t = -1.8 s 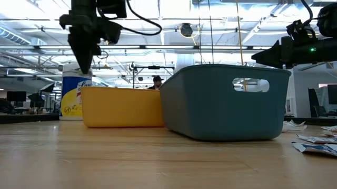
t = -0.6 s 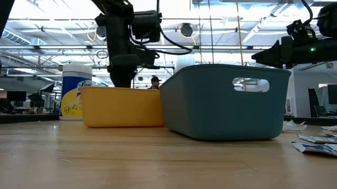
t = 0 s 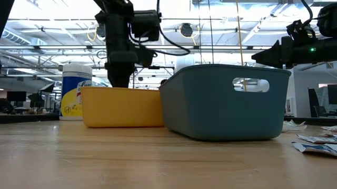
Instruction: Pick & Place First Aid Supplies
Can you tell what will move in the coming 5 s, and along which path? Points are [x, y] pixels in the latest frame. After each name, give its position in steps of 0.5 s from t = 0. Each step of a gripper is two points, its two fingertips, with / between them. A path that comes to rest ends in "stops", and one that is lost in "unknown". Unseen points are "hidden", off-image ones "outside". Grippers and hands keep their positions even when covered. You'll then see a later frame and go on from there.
square white packet: hidden hidden hidden hidden hidden hidden hidden hidden hidden [93, 27] [118, 53]
robot's left gripper: [123, 102]/[125, 102] [121, 80]/[121, 75] [99, 59]/[75, 45] outside outside outside outside outside outside [76, 23]/[75, 22] [119, 57]/[119, 57]

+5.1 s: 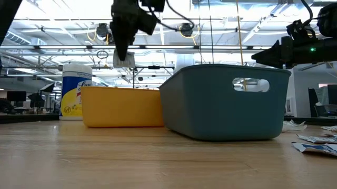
square white packet: [124, 59] [129, 79] hidden hidden hidden hidden hidden hidden hidden hidden hidden
robot's left gripper: [120, 60]/[120, 60] [131, 77]/[132, 77] [120, 108]/[120, 108] [120, 110]/[121, 110] [110, 99]/[108, 96] [110, 76]/[101, 68] [72, 55]/[28, 38] outside outside outside outside

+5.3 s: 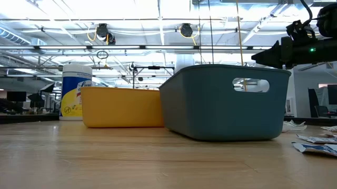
robot's left gripper: outside outside [32, 49]/[27, 47] [99, 75]/[99, 75] [115, 95]/[115, 95] [121, 117]/[121, 117] [114, 106]/[116, 103] [94, 79]/[92, 72] [64, 62]/[40, 48] outside outside

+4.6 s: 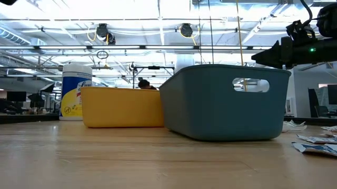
small white packet: hidden hidden hidden hidden hidden hidden [25, 19] [87, 58] [104, 75] hidden hidden
robot's left gripper: outside outside outside outside outside outside [27, 32]/[27, 32] [81, 60]/[81, 60] [108, 96]/[108, 96] [115, 110]/[116, 109] [100, 90]/[103, 88]

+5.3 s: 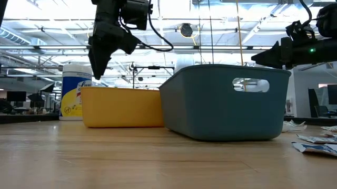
small white packet: hidden hidden hidden hidden hidden hidden hidden hidden [69, 71] [82, 77] hidden
robot's left gripper: [95, 80]/[98, 76] [63, 70]/[48, 63] outside outside outside outside outside outside [33, 66]/[32, 66] [82, 80]/[82, 80] [116, 95]/[116, 94]

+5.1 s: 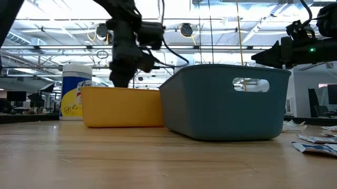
robot's left gripper: [120, 100]/[120, 100] [126, 105]/[128, 103] [108, 84]/[112, 80] [81, 61]/[80, 55] [22, 60]/outside outside outside outside outside outside outside

